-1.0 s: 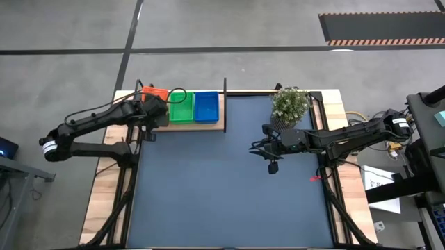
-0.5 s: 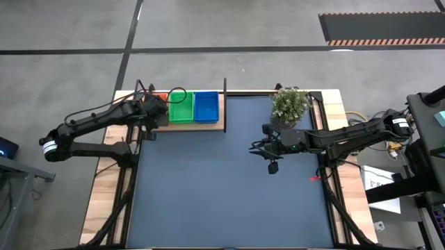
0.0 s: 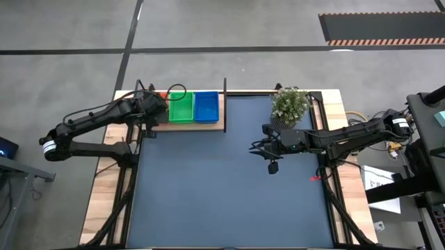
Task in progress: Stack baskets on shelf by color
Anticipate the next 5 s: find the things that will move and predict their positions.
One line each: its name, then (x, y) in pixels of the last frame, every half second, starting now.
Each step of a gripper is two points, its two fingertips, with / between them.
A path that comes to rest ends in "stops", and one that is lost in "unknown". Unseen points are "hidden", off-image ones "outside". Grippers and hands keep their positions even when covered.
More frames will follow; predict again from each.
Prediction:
robot's left gripper: (160, 112)/(160, 115) (159, 112)/(159, 115) (161, 111)/(161, 114) (164, 111)/(164, 114) (180, 130)/(180, 130) (178, 140)/(178, 140) (175, 145)/(175, 145) stops
robot's right gripper: (249, 151)/(249, 150) (249, 151)/(249, 150) (249, 151)/(249, 150) (250, 152)/(250, 150) (252, 147)/(252, 146) (266, 143)/(266, 141) (275, 141)/(275, 139) (282, 137)/(283, 136) (283, 149)/(283, 147) stops

